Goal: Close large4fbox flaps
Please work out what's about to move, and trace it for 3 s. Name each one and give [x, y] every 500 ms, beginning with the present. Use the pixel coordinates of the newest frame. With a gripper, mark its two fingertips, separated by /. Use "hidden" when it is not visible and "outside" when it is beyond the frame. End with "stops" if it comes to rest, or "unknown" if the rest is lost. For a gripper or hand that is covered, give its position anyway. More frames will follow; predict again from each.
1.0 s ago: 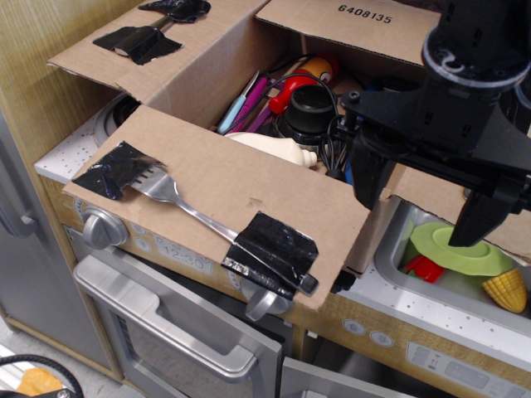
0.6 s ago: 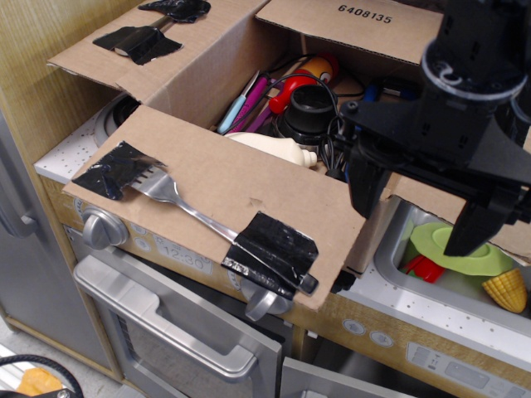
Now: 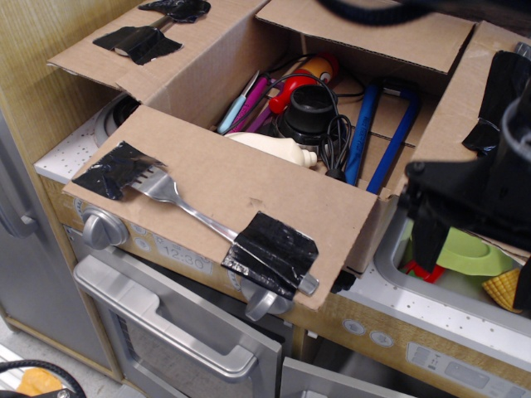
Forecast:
cardboard box flap with taped fork: [222, 199] [222, 199] [222, 199] [209, 170] [227, 101] [249, 79] [275, 85]
black robot gripper: [424, 271]/[523, 313] [378, 322]/[464, 353] [334, 333]/[404, 363] [303, 284]/[369, 325] [311, 177]/[359, 242] [309, 101]/[351, 172] [288, 61]/[324, 128]

